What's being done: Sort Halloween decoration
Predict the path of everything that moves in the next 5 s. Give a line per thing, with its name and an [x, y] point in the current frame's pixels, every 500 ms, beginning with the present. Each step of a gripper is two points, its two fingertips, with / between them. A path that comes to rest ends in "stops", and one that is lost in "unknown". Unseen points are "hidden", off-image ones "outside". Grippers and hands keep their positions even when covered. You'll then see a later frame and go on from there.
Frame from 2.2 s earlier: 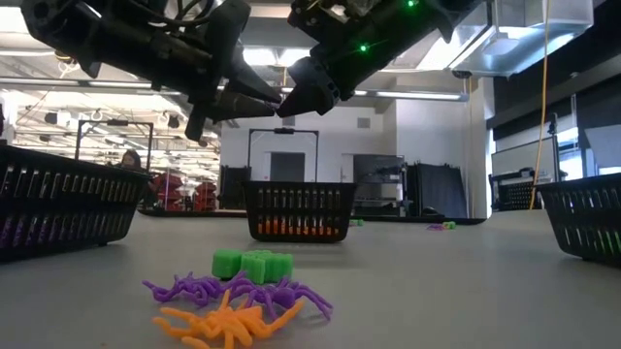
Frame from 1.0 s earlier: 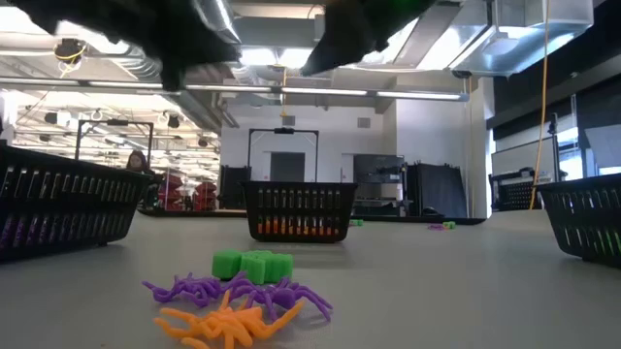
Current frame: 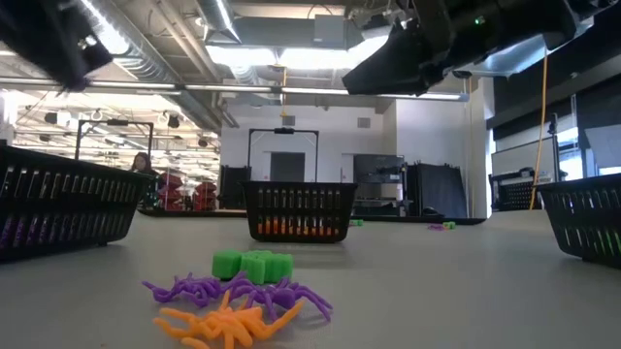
green Halloween eraser: [449, 225] [449, 225] [449, 225] [449, 225] [449, 225] [449, 225] [450, 225] [455, 224] [459, 225] [471, 230] [471, 230]
robot's left gripper: [73, 83]/[71, 82] [84, 106]/[59, 87] [173, 44]/[162, 33] [200, 32]/[197, 18] [203, 71]/[207, 60] [205, 82]/[209, 72] stops
robot's right gripper: [343, 83]/[347, 90] [344, 85]/[348, 92] [344, 85]/[348, 92] [350, 98]/[356, 101] [379, 146]/[389, 145] [426, 199]/[438, 200] [442, 224]/[455, 222] [438, 227]/[448, 225] [450, 224]/[451, 224] [435, 162]/[435, 162] [456, 197]/[462, 196]

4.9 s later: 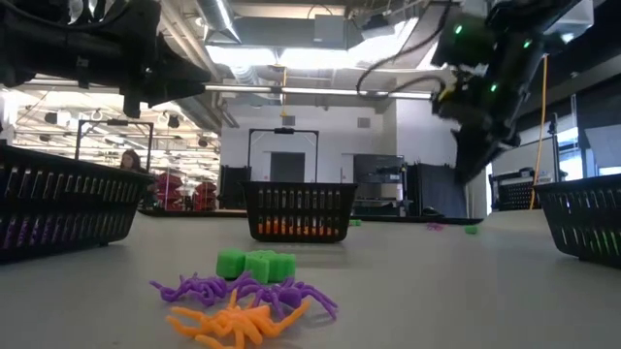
green Halloween eraser: [471, 230] [471, 230] [472, 230] [473, 223] [487, 189] [604, 156] hidden hidden hidden hidden hidden
robot's right gripper: [456, 183]/[459, 183] [460, 228]/[475, 224] [463, 239]/[474, 238] [469, 237]/[469, 237] [446, 188]/[446, 188] [610, 159]/[609, 159] [553, 151]/[539, 162] [429, 178]/[440, 175] [425, 219]/[436, 219] [429, 230]/[433, 230] [421, 200]/[421, 200]

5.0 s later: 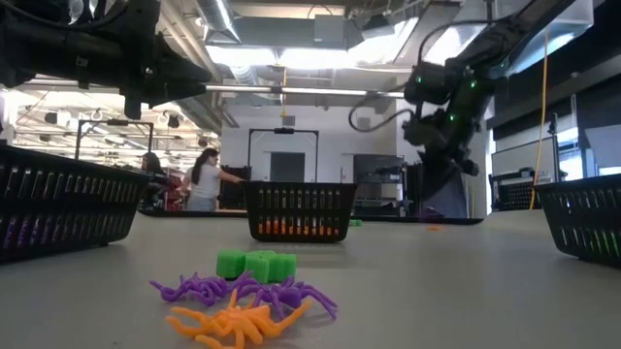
purple toy spider: [431, 216] [403, 228] stops
orange toy spider: [435, 228] [435, 228] [435, 228] [435, 228] [440, 213] [367, 144] [306, 86] hidden hidden hidden hidden
robot's right gripper: [421, 200]/[421, 200] [401, 180]/[401, 180] [421, 216]/[430, 215] [429, 233]/[433, 233] [431, 212]/[431, 212] [361, 143]/[361, 143] [301, 82]/[301, 84] [322, 116]/[330, 124] [371, 175]/[380, 175] [405, 220]/[414, 218] [412, 229]/[419, 228]

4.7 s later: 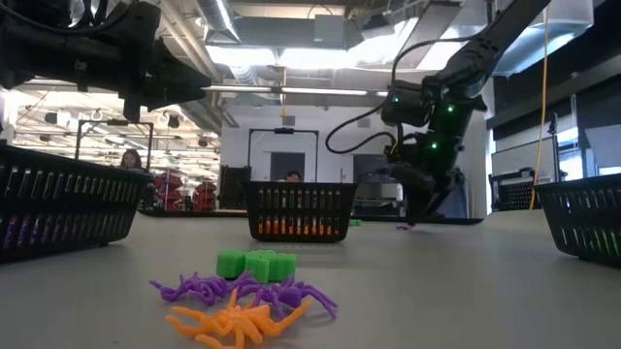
purple toy spider: [403, 228] [406, 228] [404, 215] [345, 143] [303, 116] [265, 102] [242, 94] [244, 96] [244, 96] [226, 72] [208, 48]
robot's left gripper: [206, 91]/[210, 82] [206, 91]/[210, 82] [206, 91]/[210, 82] [206, 91]/[210, 81] [212, 71]/[212, 55] [213, 75]/[213, 59] [231, 80]/[232, 65] [243, 101]/[246, 87] [245, 99]/[245, 98] [245, 96]/[245, 96] [211, 50]/[211, 50]
robot's right gripper: [408, 224]/[418, 222] [412, 228]/[414, 228] [413, 221]/[413, 221] [363, 161]/[363, 161] [288, 82]/[288, 82] [252, 88]/[252, 88] [251, 95]/[251, 95] [253, 98]/[253, 98] [253, 98]/[253, 98] [258, 97]/[266, 90] [360, 83]/[366, 79]

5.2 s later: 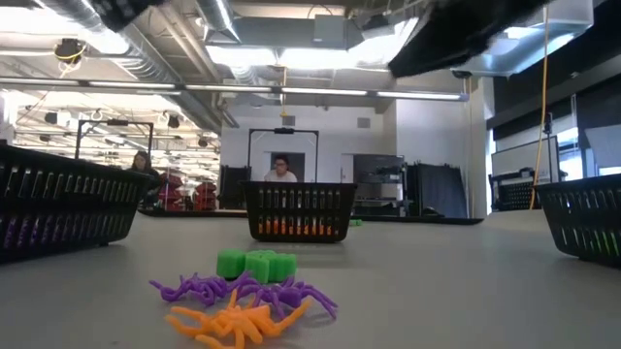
purple toy spider: [116, 29] [21, 116] hidden hidden hidden hidden hidden hidden hidden hidden hidden
green Halloween eraser: [354, 223] [354, 223] [354, 223] [354, 223] [354, 223] [354, 223] [354, 223] [354, 223] [356, 223] [359, 223] [365, 199]
robot's left gripper: outside [15, 118]/[9, 115] [75, 131]/[36, 115] [180, 17]/[172, 5] [203, 17]/[199, 4] [203, 39]/[202, 29] stops
robot's right gripper: [386, 73]/[389, 77] [396, 60]/[398, 68] [396, 64]/[398, 71] [387, 59]/[389, 68] [371, 106]/[377, 113] [373, 115]/[379, 121] [359, 156]/[365, 158] [341, 184]/[347, 184] [346, 214]/[353, 212] [357, 229]/[362, 227] [365, 211]/[366, 211]

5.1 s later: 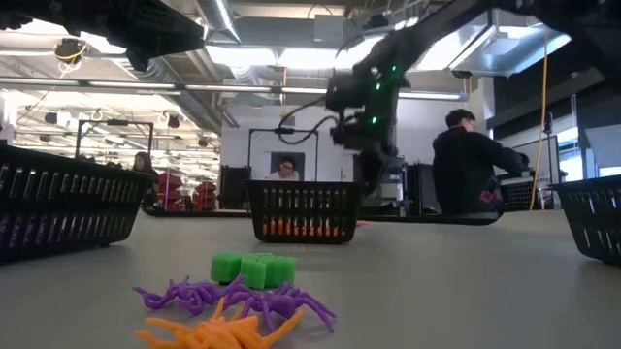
green Halloween eraser: [367, 193] [415, 119] [562, 112] [614, 107] hidden hidden hidden hidden hidden hidden hidden
orange toy spider: [362, 223] [362, 223] [362, 223] [362, 223] [362, 223] [362, 223] [362, 223] [362, 223] [364, 223] [375, 213] [377, 187]
robot's right gripper: [366, 196]/[367, 196] [415, 123]/[415, 124] [618, 123]/[611, 127] outside [497, 121]/[485, 131] [372, 149]/[379, 152] [363, 179]/[372, 182] [355, 207]/[363, 207] [362, 226]/[369, 226] [375, 224]/[375, 223] [369, 167]/[369, 167]

